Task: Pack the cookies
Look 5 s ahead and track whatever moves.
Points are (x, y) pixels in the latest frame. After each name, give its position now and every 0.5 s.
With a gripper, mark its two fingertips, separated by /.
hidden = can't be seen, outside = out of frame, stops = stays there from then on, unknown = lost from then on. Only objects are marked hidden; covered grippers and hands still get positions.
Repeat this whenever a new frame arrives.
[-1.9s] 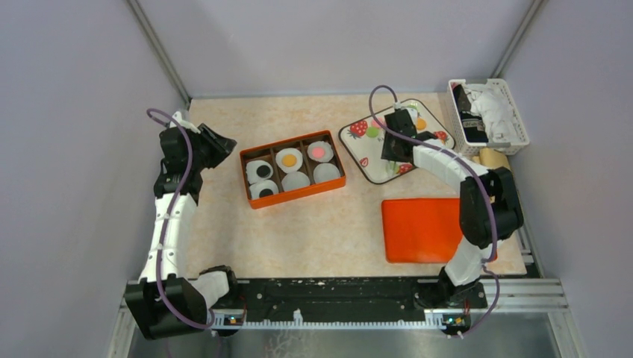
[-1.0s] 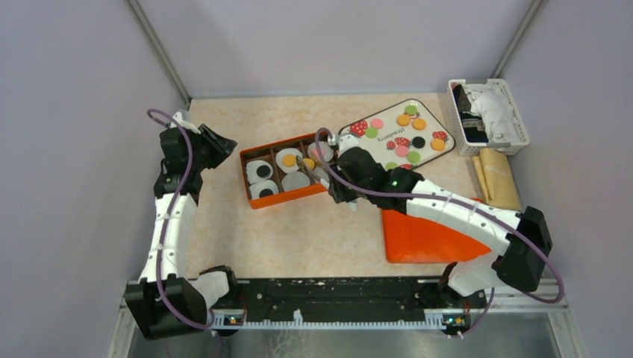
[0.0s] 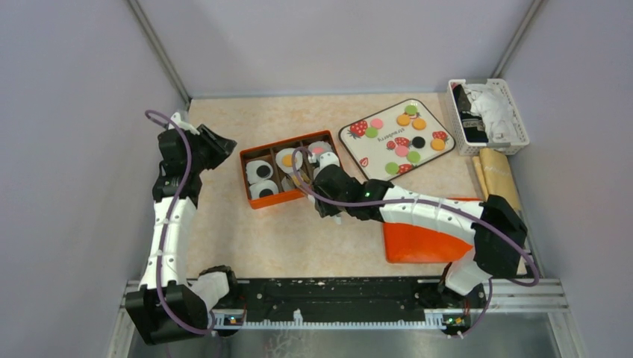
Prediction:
metal tongs: (316, 195) (316, 194) (331, 189) (368, 176) (378, 166) (375, 157) (373, 154) (377, 144) (345, 177) (341, 189) (349, 194)
round green cookie: (371, 133) (371, 133) (371, 133) (371, 133) (371, 133) hidden hidden (370, 125) (333, 157) (329, 170) (333, 171)
robot's right gripper: (318, 206)/(326, 202) (318, 205)/(328, 200) (330, 192)/(340, 188) (377, 180)/(388, 179) (376, 182)/(386, 182) (371, 164)/(380, 164) (371, 161)/(380, 161) (374, 152)/(382, 152) (346, 182)/(355, 180) (343, 200)/(351, 197) (349, 206)/(357, 204)

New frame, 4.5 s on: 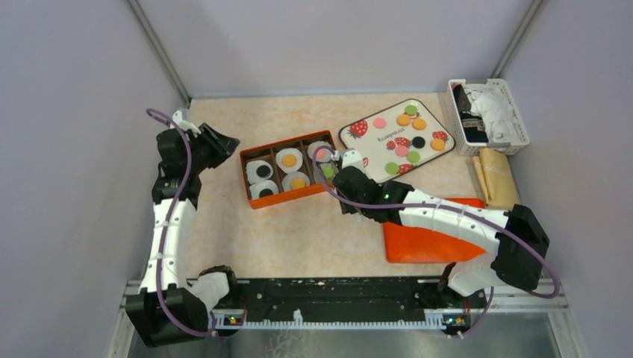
orange box lid: (438, 230) (438, 230) (438, 230) (438, 230) (438, 230) (438, 230) (438, 230) (438, 230) (424, 226) (413, 223) (410, 222)
strawberry-print tray: (397, 140) (397, 140) (397, 140) (397, 140) (397, 140) (397, 140) (388, 133) (375, 124) (372, 123) (370, 122) (367, 121)
metal tongs: (341, 190) (349, 195) (349, 196) (359, 192) (402, 197) (420, 188) (415, 183) (401, 175) (395, 169) (388, 167) (383, 164)
robot's left gripper: (231, 145)/(237, 140) (230, 146)/(237, 140) (230, 145)/(237, 139) (230, 144)/(237, 140) (243, 145)/(243, 145) stops
robot's right gripper: (343, 200)/(351, 197) (349, 206)/(358, 204) (351, 207)/(356, 206) (360, 205)/(363, 204) (401, 206)/(405, 207) (415, 201)/(418, 202) (407, 195)/(411, 196) (391, 186)/(394, 187) (383, 179)/(386, 180) (375, 177)/(378, 178) (369, 176)/(372, 177)

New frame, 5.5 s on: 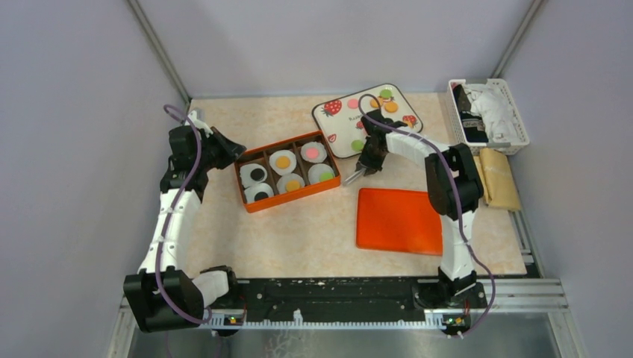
orange compartment box: (288, 171) (284, 170) (284, 170) (284, 170) (284, 170) (284, 170) (284, 173) (288, 184) stops
orange box lid: (410, 222) (410, 222) (410, 222) (410, 222) (412, 219) (416, 213) (422, 211) (423, 209) (416, 206) (401, 201) (390, 201)
metal tongs: (375, 161) (377, 147) (358, 117) stops
round orange cookie: (293, 186) (290, 184) (290, 184) (290, 184) (290, 184) (290, 184) (290, 187) (290, 201) stops
round green cookie: (326, 177) (322, 174) (322, 174) (322, 174) (322, 174) (323, 174) (324, 179) (327, 196) hidden (327, 202) (327, 202)
robot's left gripper: (244, 148)/(244, 148) (246, 148)/(246, 148) (275, 158)/(275, 158) (277, 158)/(277, 158) (284, 158)/(284, 158) (301, 172)/(301, 172) (310, 182)/(310, 182) (325, 200)/(325, 200) (331, 190)/(333, 190) (343, 178)/(353, 178) (333, 172)/(340, 167)
robot's right gripper: (359, 172)/(363, 174) (358, 152)/(372, 156) (366, 153)/(381, 155) (358, 189)/(370, 189) (359, 205)/(365, 204) (363, 205)/(363, 205) (371, 198)/(371, 198) (375, 192)/(375, 192) (374, 192)/(374, 192) (365, 193)/(365, 193) (358, 201)/(358, 201)

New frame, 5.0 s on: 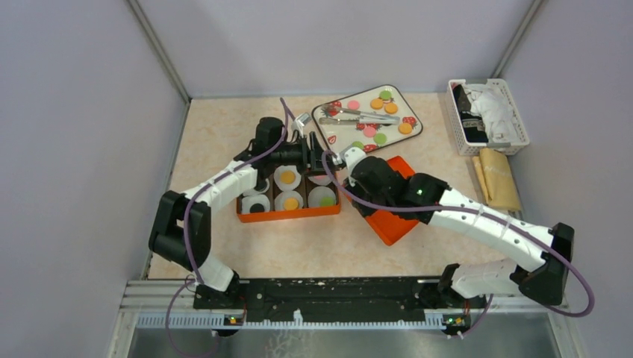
orange box lid: (389, 201) (374, 203) (362, 189) (366, 184) (360, 179) (357, 180) (351, 174) (335, 159) (302, 140) (276, 154) (268, 171)
robot's left gripper: (334, 171)/(340, 167) (335, 182)/(339, 177) (334, 194)/(337, 191) (337, 194)/(338, 193) (337, 187)/(338, 186) (334, 188)/(336, 187) (330, 174)/(333, 169) (257, 65)/(257, 65) (224, 112)/(224, 112) (206, 122)/(206, 122) (216, 149)/(216, 149)
robot's right gripper: (355, 201)/(355, 201) (333, 205)/(333, 204) (322, 208)/(322, 208) (322, 213)/(324, 210) (321, 222)/(330, 209) (345, 214)/(348, 210) (343, 207)/(345, 205) (335, 181)/(339, 179) (322, 150)/(326, 149) (313, 153)/(313, 154) (303, 164)/(303, 166)

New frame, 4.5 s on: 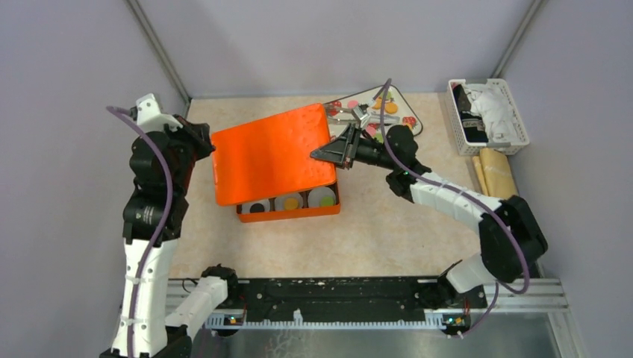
orange box lid: (274, 155) (268, 171) (274, 179) (284, 171) (289, 175) (292, 178) stops
robot's left gripper: (206, 124)/(206, 124) (216, 148)/(216, 148) (224, 149)/(224, 149) (250, 160)/(250, 160) (279, 174)/(279, 174) (283, 171)/(283, 171) (290, 188)/(290, 188) (295, 191)/(295, 191) (295, 184)/(295, 184) (228, 161)/(228, 161) (224, 190)/(224, 190)
robot's right gripper: (311, 153)/(311, 154) (303, 166)/(303, 167) (306, 172)/(306, 173) (314, 166)/(315, 167) (321, 172)/(321, 173) (326, 177)/(326, 178) (332, 174)/(333, 179) (340, 176)/(346, 182) (352, 180)/(360, 184) (362, 172)/(363, 172) (361, 182)/(361, 182)

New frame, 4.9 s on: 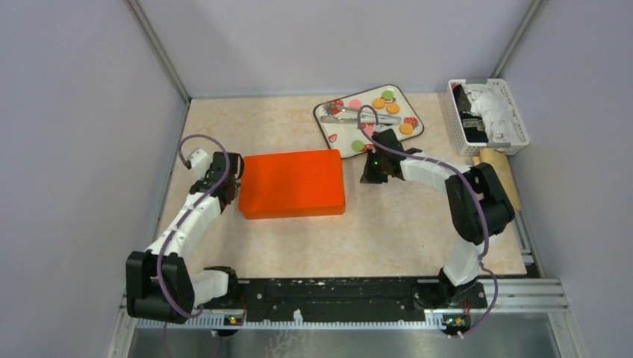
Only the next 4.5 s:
orange compartment box: (293, 185) (299, 186) (301, 187) (306, 188) stops
orange box lid: (292, 182) (299, 183) (301, 184) (306, 185) stops
robot's left gripper: (224, 190)/(224, 190) (238, 195)/(238, 195) (245, 184)/(245, 184) (248, 189)/(248, 189) (243, 175)/(243, 175) (248, 176)/(248, 176) (255, 163)/(260, 160) (252, 133)/(274, 126) (248, 153)/(271, 145) (249, 157)/(272, 149)
robot's right gripper: (361, 181)/(361, 181) (356, 187)/(357, 187) (351, 188)/(351, 188) (381, 174)/(381, 174) (353, 168)/(353, 168) (352, 190)/(352, 190) (338, 172)/(361, 168) (352, 161)/(382, 157) (366, 154)/(398, 152) (366, 158)/(397, 157)

